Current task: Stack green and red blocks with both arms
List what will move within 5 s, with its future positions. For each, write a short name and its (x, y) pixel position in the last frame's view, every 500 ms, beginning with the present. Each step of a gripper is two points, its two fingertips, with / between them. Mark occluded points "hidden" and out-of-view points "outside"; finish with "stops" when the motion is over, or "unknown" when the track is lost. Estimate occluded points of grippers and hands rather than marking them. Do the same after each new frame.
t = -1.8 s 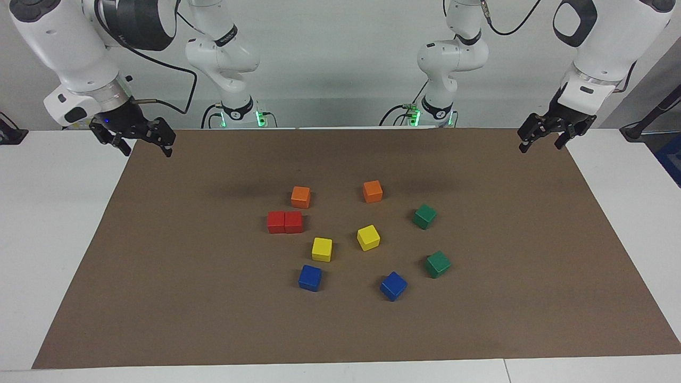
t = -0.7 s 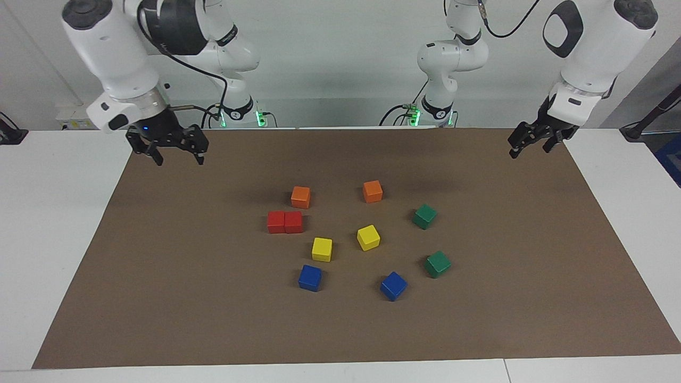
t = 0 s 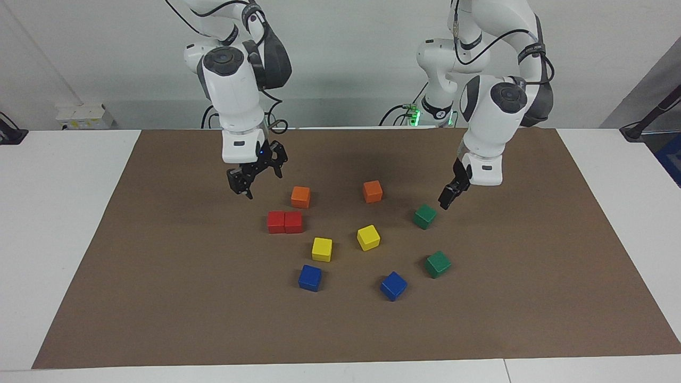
red block: (277, 222) (277, 222) (277, 222) (277, 222) (277, 222) (277, 222) (277, 222) (277, 222) (277, 222) (276, 222) (260, 224)
green block: (425, 217) (425, 217) (425, 217) (425, 217) (425, 217) (440, 218) (493, 216) (528, 212) (530, 216) stops
robot's left gripper: (446, 206)/(464, 189) (435, 224)/(448, 204) (424, 230)/(436, 210) (423, 231)/(434, 211) (423, 229)/(431, 215) (428, 230)/(436, 219) (493, 225)/(506, 219) (527, 219)/(541, 215) (524, 223)/(539, 220) (522, 223)/(542, 221) (533, 221)/(561, 219)
robot's right gripper: (250, 197)/(277, 178) (259, 205)/(277, 182) (264, 209)/(279, 186) (266, 212)/(278, 189) (267, 217)/(278, 193) (270, 224)/(280, 201) (271, 228)/(281, 205) (272, 230)/(281, 207) (273, 233)/(282, 210) (274, 232)/(281, 214) (264, 234)/(269, 220)

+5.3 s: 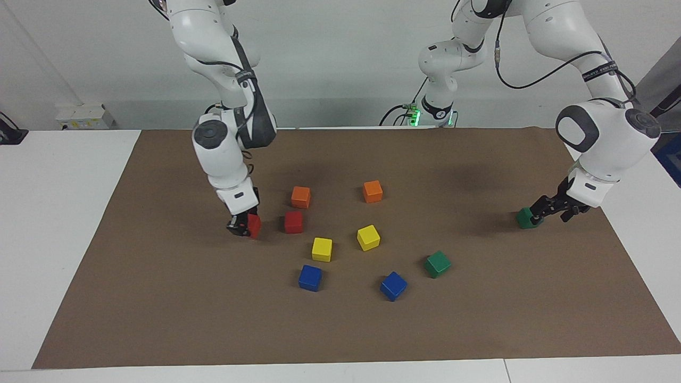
red block: (251, 226) (177, 225) (173, 223) (181, 223) (183, 225) (185, 227) stops
green block: (438, 264) (438, 264) (438, 264) (438, 264) (438, 264) (438, 264) (438, 264) (438, 264) (455, 259) (508, 230) (547, 205)
robot's left gripper: (526, 227)/(553, 222) (461, 246)/(486, 236) (445, 265)/(467, 250) (443, 276)/(462, 258) (436, 282)/(457, 265) (433, 279)/(452, 265) (435, 277)/(449, 266) (436, 276)/(448, 266) (453, 272)/(466, 262) (514, 229)/(531, 225) (537, 212)/(554, 211)
robot's right gripper: (216, 238)/(227, 223) (152, 230)/(172, 223) (168, 225)/(187, 224) (173, 227)/(191, 227) (175, 229)/(193, 228) (177, 231)/(195, 230) (178, 232)/(196, 232) (177, 233)/(198, 232) (165, 226)/(197, 225) (190, 211)/(225, 211) (251, 205)/(284, 207)

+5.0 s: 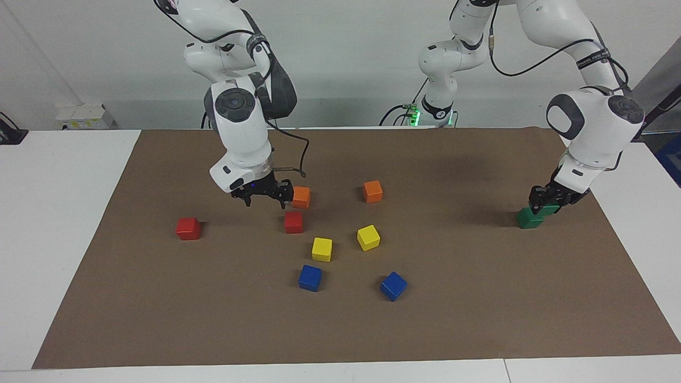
red block: (294, 222) (294, 222) (294, 222) (294, 222) (294, 222) (293, 222) (266, 222) (207, 222) (171, 226) (175, 224) (181, 221)
robot's left gripper: (537, 212)/(554, 211) (539, 212)/(556, 210) (534, 214)/(549, 212) (532, 213)/(546, 210) (530, 216)/(544, 214) (532, 217)/(546, 215) (537, 218)/(552, 215) (535, 218)/(551, 216) (535, 218)/(552, 216) (533, 218)/(560, 213) (541, 216)/(569, 212)
robot's right gripper: (251, 205)/(283, 207) (268, 216)/(296, 218) (277, 218)/(304, 221) (279, 222)/(306, 225) (281, 225)/(307, 228) (282, 224)/(305, 226) (277, 227)/(294, 228) (189, 220)/(208, 219) (166, 228)/(185, 227) (173, 226)/(192, 225) (176, 223)/(194, 222)

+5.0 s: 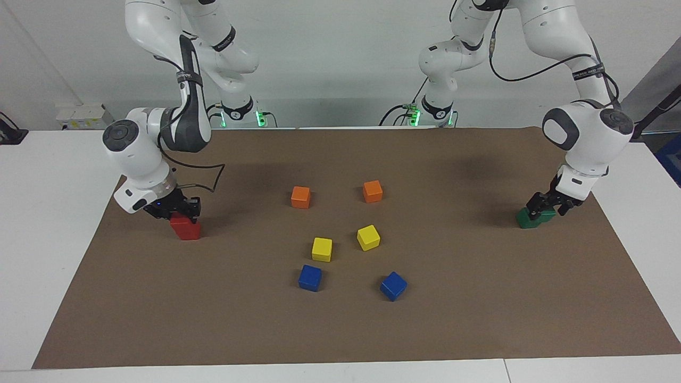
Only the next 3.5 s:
robot's left gripper: (540, 217)/(568, 212) (548, 202)/(578, 198) (550, 182)/(582, 179) (542, 171)/(575, 169) (536, 163)/(569, 162) (520, 163)/(554, 161) stops
robot's right gripper: (176, 223)/(194, 222) (173, 222)/(191, 222) (174, 222)/(191, 222) (174, 222)/(192, 222) (167, 221)/(196, 220) (160, 215)/(193, 215) (160, 163)/(197, 164) (152, 152)/(190, 153)

